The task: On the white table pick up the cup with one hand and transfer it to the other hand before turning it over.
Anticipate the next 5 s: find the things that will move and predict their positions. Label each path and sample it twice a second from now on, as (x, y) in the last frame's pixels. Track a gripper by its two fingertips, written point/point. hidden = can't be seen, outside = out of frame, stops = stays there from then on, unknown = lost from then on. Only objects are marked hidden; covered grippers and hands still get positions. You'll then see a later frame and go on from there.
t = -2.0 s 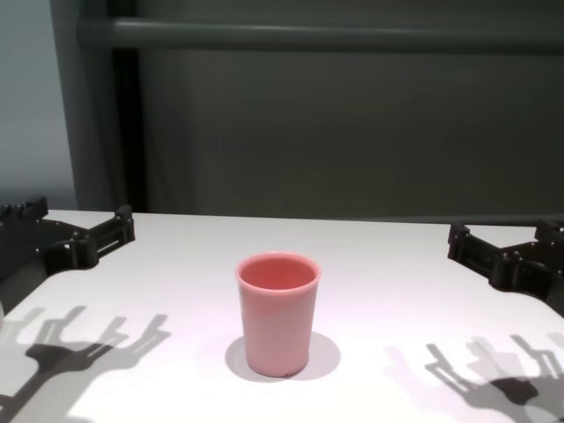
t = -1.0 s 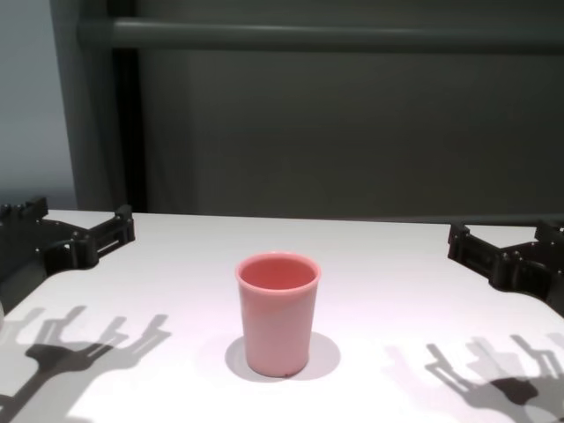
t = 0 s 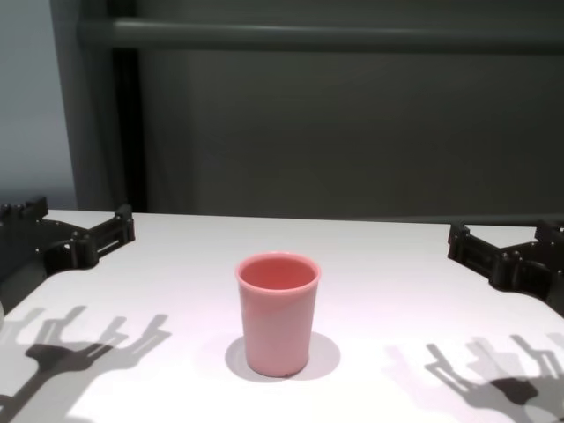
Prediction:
robot's left gripper: (47, 203)/(125, 211) (47, 203)/(125, 211) (48, 203)/(125, 211) (63, 186)/(139, 204) (118, 133)/(182, 181) (177, 96)/(214, 175) (208, 109)/(216, 200) (231, 155)/(215, 247) (252, 201)/(216, 288) (264, 230)/(219, 312) (281, 245)/(231, 324)

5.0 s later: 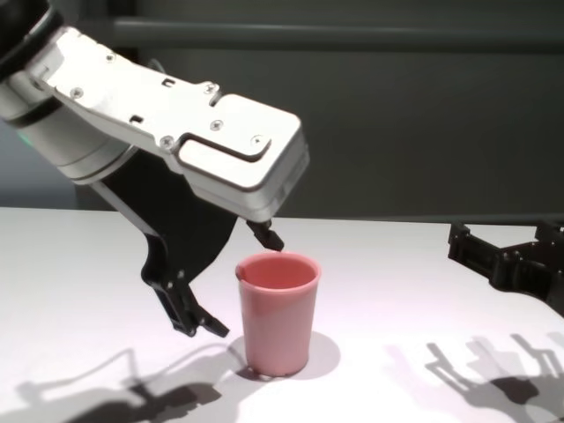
robot's left gripper: (281, 245)/(231, 324) (288, 262)/(236, 336) (284, 279)/(230, 351) (287, 284)/(229, 353) (293, 285)/(233, 350) (295, 286)/(233, 350) (295, 277)/(234, 341) (296, 271)/(237, 334) (294, 276)/(239, 334) (285, 286)/(249, 325) (274, 296)/(258, 312)

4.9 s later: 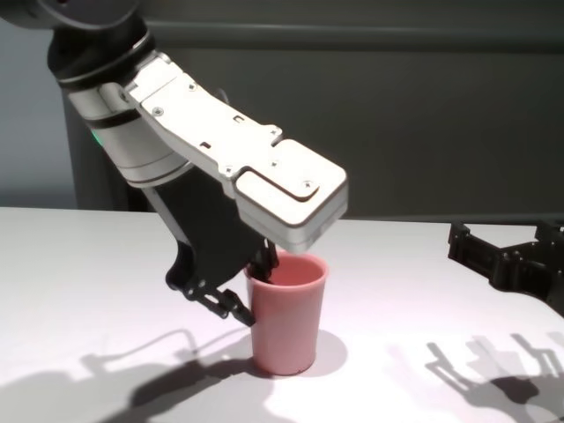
pink plastic cup: (285, 312) (284, 295) (291, 279) (295, 245) (293, 186) (291, 126) (299, 85) (313, 68) (335, 71) (348, 66) (347, 53)
robot's left gripper: (276, 294)/(257, 314) (268, 299)/(262, 305) (273, 293)/(269, 298) (282, 261)/(279, 267) (282, 199)/(281, 205) (285, 139)/(286, 145) (296, 98)/(298, 102) (309, 81)/(312, 84) (330, 80)/(333, 83) (344, 75)/(348, 76) (340, 59)/(343, 60)

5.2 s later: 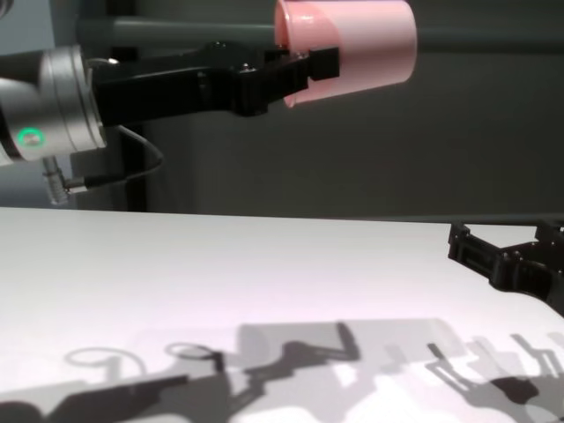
robot's right gripper: (461, 224)/(544, 224) (461, 224)/(544, 224) (461, 224)/(544, 224) (461, 224)/(544, 224) (461, 224)/(544, 224) (468, 223)/(550, 226) (499, 209)/outside (534, 179)/outside (550, 150)/outside outside outside/(557, 180)

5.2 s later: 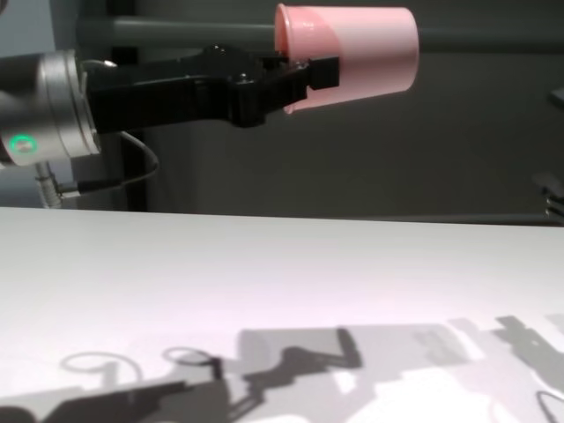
robot's right gripper: (560, 94)/(543, 173) (531, 70)/(504, 152) (494, 43)/(460, 129) (465, 23)/(427, 113) (443, 13)/(405, 106) (425, 4)/(388, 98) outside/(377, 91) outside/(366, 86) outside/(356, 84) outside/(358, 87) outside/(360, 82)

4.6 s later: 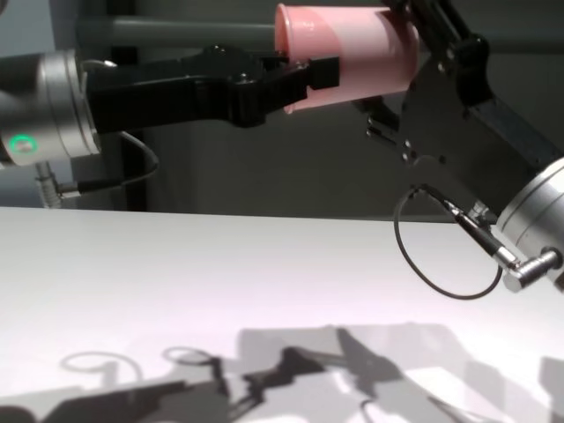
robot's left gripper: (337, 63)/(340, 65) (337, 63)/(340, 65) (337, 62)/(340, 64) (337, 62)/(341, 65) (338, 59)/(349, 66) (335, 55)/(360, 70) (328, 52)/(366, 75) (327, 51)/(368, 77) (314, 56)/(354, 84) (268, 57)/(309, 84) (194, 42)/(242, 63)
robot's right gripper: outside/(359, 87) outside/(360, 81) (382, 5)/(361, 76) stops

